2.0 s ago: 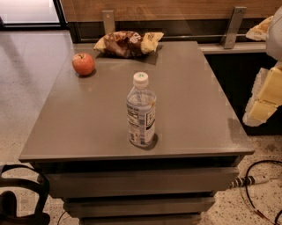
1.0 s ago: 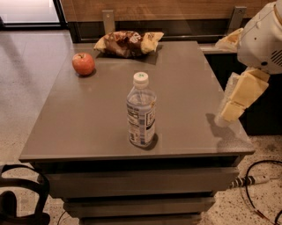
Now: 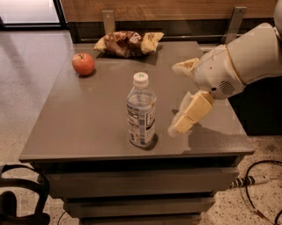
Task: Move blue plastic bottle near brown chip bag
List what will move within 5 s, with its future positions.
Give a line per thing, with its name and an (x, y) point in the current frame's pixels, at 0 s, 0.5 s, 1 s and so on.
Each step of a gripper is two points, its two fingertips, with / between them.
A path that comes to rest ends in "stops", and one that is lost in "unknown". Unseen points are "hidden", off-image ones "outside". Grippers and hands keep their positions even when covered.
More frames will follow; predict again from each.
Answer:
clear plastic bottle with blue label: (141, 112) (141, 112) (141, 112) (141, 112) (141, 112) (141, 112) (141, 112) (141, 113) (141, 114) (142, 109) (147, 93)
robot gripper with yellow fingers: (172, 132)/(174, 68) (175, 133)/(180, 70) (173, 133)/(178, 69) (169, 133)/(172, 67) (164, 132)/(166, 64) (159, 138)/(156, 68) (153, 143)/(146, 73) (146, 134)/(143, 79) (139, 125)/(141, 86) (136, 114)/(140, 85) (140, 96)/(143, 70)

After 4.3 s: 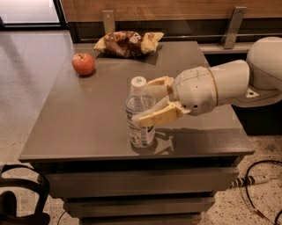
clear plastic bottle with blue label: (141, 114) (145, 98) (149, 83) (155, 64) (163, 38) (174, 20) (192, 15) (195, 16) (195, 16) (192, 21) (190, 27)
robot gripper with yellow fingers: (135, 120)/(139, 90) (138, 102)/(142, 75) (142, 85)/(146, 60) (148, 62)/(151, 41) (157, 29)/(159, 17) (168, 6)/(170, 0) (185, 4)/(185, 0) (187, 5)/(188, 0) (187, 5)/(188, 0) (183, 10)/(185, 2) (182, 17)/(184, 7)

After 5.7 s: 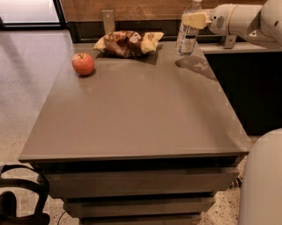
clear plastic bottle with blue label: (189, 28) (188, 29) (187, 33) (188, 36) (188, 36) (188, 36) (188, 36) (188, 36) (188, 36) (188, 31) (188, 18)
robot gripper with yellow fingers: (182, 20)/(186, 11) (181, 22)/(186, 13) (179, 27)/(185, 18) (179, 31)/(185, 22) (179, 31)/(186, 22) (179, 31)/(186, 22) (179, 31)/(186, 22) (179, 31)/(186, 22) (179, 31)/(186, 22) (179, 26)/(186, 18) (178, 12)/(185, 4)

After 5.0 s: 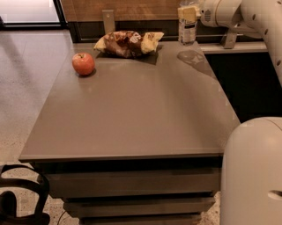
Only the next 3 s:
clear plastic bottle with blue label: (188, 18) (186, 21) (186, 26) (186, 32) (187, 35) stops
robot gripper with yellow fingers: (178, 12)/(185, 4) (177, 16)/(184, 8) (177, 21)/(184, 12) (177, 26)/(184, 18) (178, 30)/(185, 21) stops

